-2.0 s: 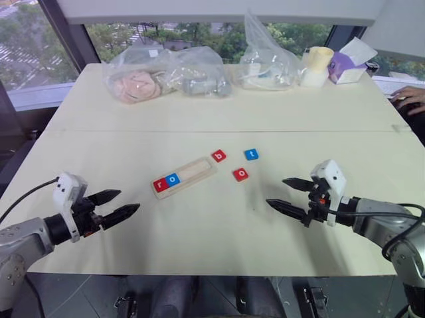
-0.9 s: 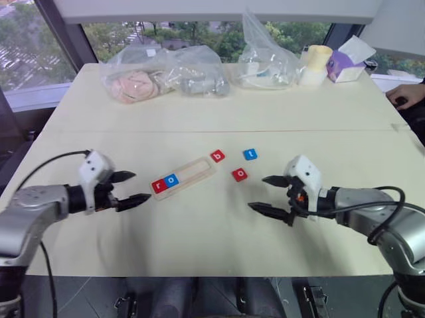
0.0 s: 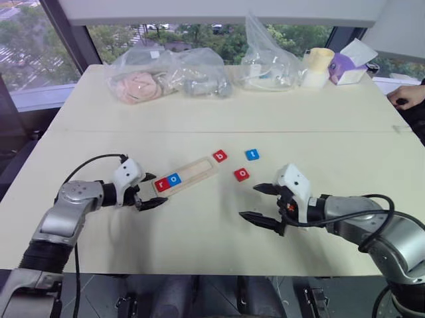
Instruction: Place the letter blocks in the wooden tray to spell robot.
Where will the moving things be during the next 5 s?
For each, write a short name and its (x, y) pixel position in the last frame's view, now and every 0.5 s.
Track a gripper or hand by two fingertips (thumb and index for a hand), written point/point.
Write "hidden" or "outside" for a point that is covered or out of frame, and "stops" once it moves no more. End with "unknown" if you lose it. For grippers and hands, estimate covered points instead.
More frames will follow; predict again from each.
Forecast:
wooden tray: (185, 178) (186, 176) (205, 205) (214, 199) (207, 199) stops
red letter r block: (162, 185) (163, 182) (179, 201) (189, 194) (183, 195) stops
blue letter o block: (174, 180) (175, 177) (193, 201) (203, 195) (196, 195) stops
red letter b block: (220, 156) (220, 156) (220, 156) (220, 156) (212, 155) (212, 155) (215, 151) (235, 136) (250, 156) (264, 176) (274, 188)
red letter o block: (242, 174) (242, 174) (242, 174) (242, 174) (234, 173) stops
blue letter t block: (252, 154) (252, 154) (252, 154) (252, 154) (244, 152) hidden (244, 152) stops
left gripper: (157, 177)/(168, 199) (159, 175)/(169, 195) (180, 191)/(179, 217) (190, 184)/(189, 212) (164, 172)/(168, 195) (144, 148)/(160, 168) (144, 150)/(163, 168) (164, 147)/(181, 170) (168, 155)/(181, 180) (172, 163)/(182, 190) (176, 175)/(184, 205)
right gripper: (252, 187)/(238, 213) (254, 187)/(240, 213) (274, 184)/(258, 205) (275, 185)/(257, 206) (251, 151)/(230, 166) (221, 147)/(205, 163) (213, 142)/(203, 155) (235, 125)/(225, 135) (253, 132)/(236, 142) (271, 139)/(247, 150) (279, 149)/(256, 165)
human hand: (388, 95)/(394, 106) (390, 97)/(392, 105) (391, 102)/(400, 117) (392, 105)/(402, 121) (379, 100)/(387, 113) (380, 100)/(389, 114) (380, 100)/(388, 114) (381, 100)/(391, 115) (379, 99)/(388, 114) (378, 98)/(385, 113) (378, 99)/(385, 112)

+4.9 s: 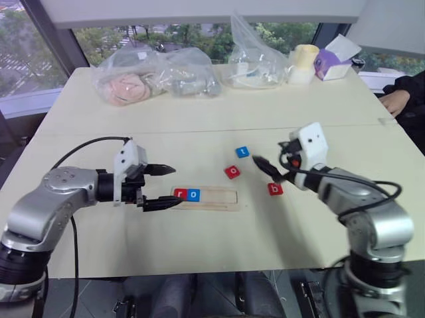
red letter b block: (275, 189) (271, 187) (273, 189) (227, 189) (207, 193) (205, 194) stops
left gripper: (177, 171)/(185, 199) (175, 193)/(181, 229) (177, 193)/(182, 227) (161, 195)/(168, 227) (160, 196)/(168, 227) (160, 193)/(169, 223) (161, 191)/(170, 221) (161, 190)/(171, 219) (164, 181)/(174, 210) (168, 171)/(178, 199) (174, 165)/(185, 192)
right gripper: (280, 143)/(252, 156) (276, 172)/(272, 199) (272, 181)/(271, 197) (225, 182)/(224, 197) (205, 185)/(203, 199) (202, 180)/(199, 205) (203, 179)/(198, 207) (204, 182)/(198, 209) (216, 171)/(205, 194) (231, 155)/(213, 174) (240, 153)/(223, 167)
human hand: (379, 99)/(387, 113) (372, 96)/(377, 107) (376, 99)/(381, 109) (380, 100)/(385, 112) outside outside outside outside outside outside (411, 113)/(416, 124)

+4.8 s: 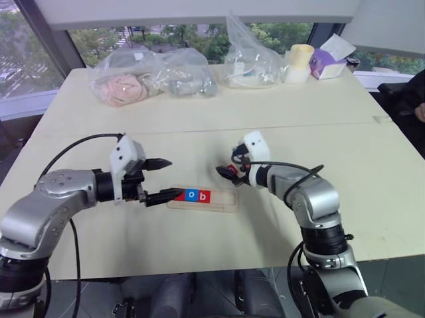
red letter o block: (230, 172) (243, 167) (260, 171) (274, 187) (274, 187) (274, 187) (260, 184) (233, 192) (220, 197) stops
left gripper: (173, 163)/(184, 191) (175, 167)/(186, 195) (181, 172)/(191, 199) (188, 175)/(198, 202) (184, 186)/(190, 216) (181, 195)/(185, 229) (174, 195)/(179, 228) (169, 192)/(175, 224) (169, 191)/(176, 221) (170, 190)/(177, 221) (169, 170)/(181, 197)
right gripper: (236, 152)/(216, 168) (246, 154)/(233, 167) (262, 166)/(253, 173) (281, 181)/(264, 183) (290, 171)/(274, 185) (282, 173)/(276, 192) (261, 177)/(259, 192) (234, 184)/(232, 200) (220, 189)/(218, 205) (215, 184)/(212, 210) (229, 162)/(221, 182)
human hand: (416, 111)/(421, 121) (404, 117)/(410, 128) (393, 121)/(399, 133) stops

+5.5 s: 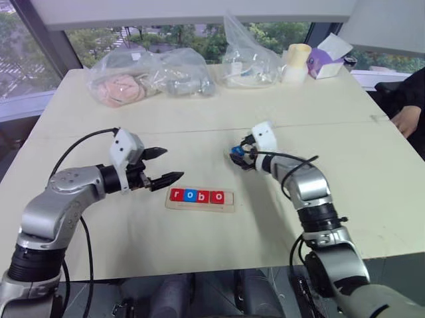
blue letter t block: (238, 151) (244, 145) (258, 160) (269, 181) (268, 187) (267, 192) (267, 191) (254, 188) (233, 198) (229, 199) (228, 198)
left gripper: (167, 150)/(185, 173) (172, 156)/(189, 180) (183, 163)/(197, 188) (189, 169)/(199, 197) (186, 180)/(192, 212) (183, 189)/(186, 223) (180, 189)/(185, 222) (178, 189)/(183, 222) (177, 193)/(183, 226) (178, 191)/(184, 224) (179, 190)/(186, 223)
right gripper: (243, 140)/(229, 154) (243, 137)/(234, 148) (260, 155)/(250, 162) (275, 174)/(264, 182) (278, 170)/(268, 188) (279, 170)/(270, 195) (270, 181)/(265, 202) (258, 182)/(256, 196) (235, 191)/(235, 206) (231, 192)/(231, 207) (228, 187)/(227, 208)

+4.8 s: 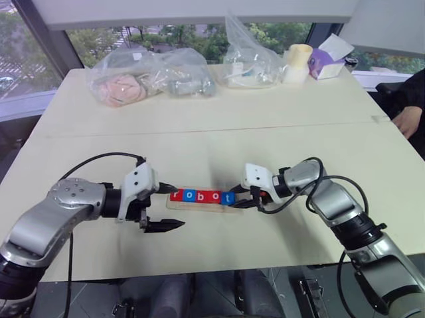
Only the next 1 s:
left gripper: (179, 190)/(185, 223) (179, 191)/(187, 223) (159, 180)/(171, 207)
right gripper: (230, 191)/(229, 206) (225, 180)/(224, 211) (250, 164)/(240, 187)

